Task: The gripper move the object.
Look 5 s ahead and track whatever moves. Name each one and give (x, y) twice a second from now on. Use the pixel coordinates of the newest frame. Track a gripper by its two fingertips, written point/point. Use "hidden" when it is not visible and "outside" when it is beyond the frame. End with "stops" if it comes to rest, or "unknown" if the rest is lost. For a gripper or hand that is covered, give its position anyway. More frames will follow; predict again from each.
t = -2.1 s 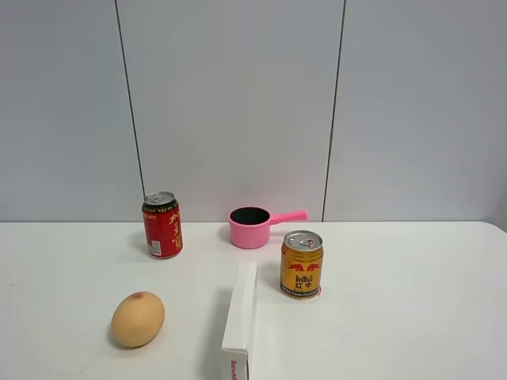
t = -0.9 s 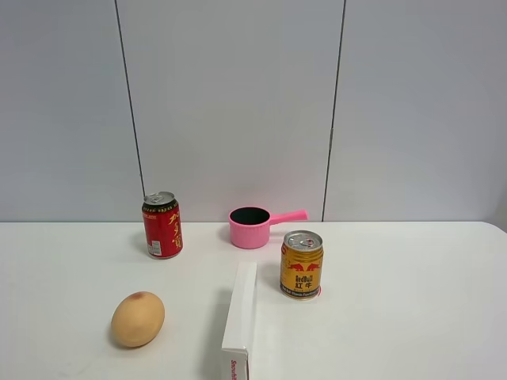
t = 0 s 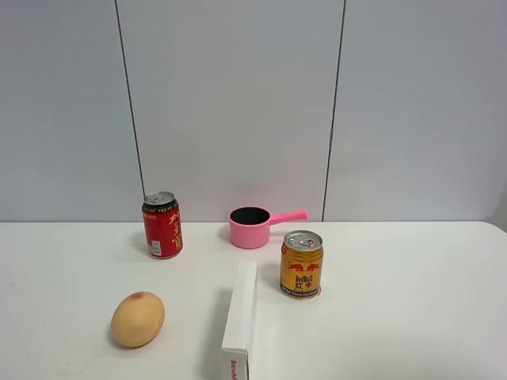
black robot gripper: outside outside (402, 230)/(445, 218) (383, 242)/(425, 229) (351, 261)/(391, 247) (319, 279)/(358, 266) (308, 271)/(347, 259) (283, 277)/(326, 263) (278, 279)/(322, 265) (277, 279)/(321, 265) (271, 273)/(318, 260)

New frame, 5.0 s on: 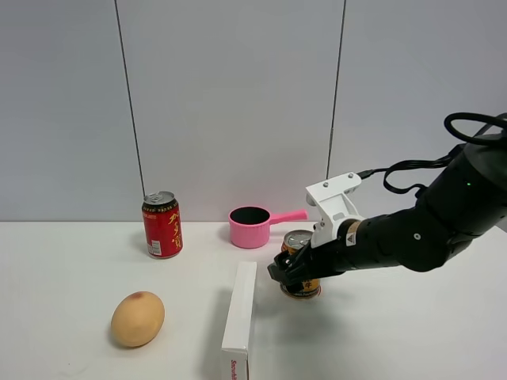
gold Red Bull can: (302, 264) (300, 264) (303, 266) (290, 200) (246, 170) (212, 190) (196, 225) (193, 239) (193, 250) (193, 257) (193, 257)
black robot gripper: (271, 273)/(318, 260) (279, 272)/(315, 260) (281, 272)/(318, 260) (268, 204)/(305, 194) (222, 172)/(260, 162) (187, 194)/(227, 183) (171, 233)/(211, 221) (167, 249)/(208, 236) (167, 260)/(207, 246) (166, 268)/(207, 253) (166, 269)/(208, 253)

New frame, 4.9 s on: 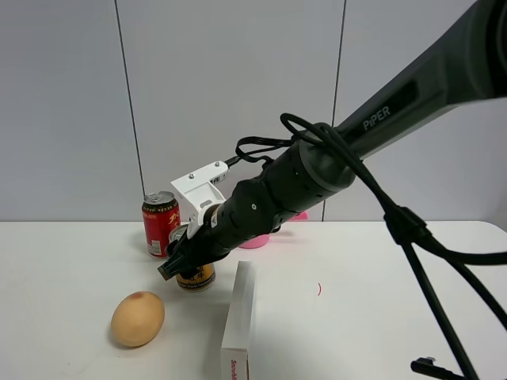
black robot gripper: (166, 268)/(207, 253) (163, 268)/(212, 251) (164, 207)/(212, 188) (173, 149)/(231, 125) (224, 133)/(288, 107) (341, 150)/(399, 126) (456, 149)/(505, 131) outside outside outside outside

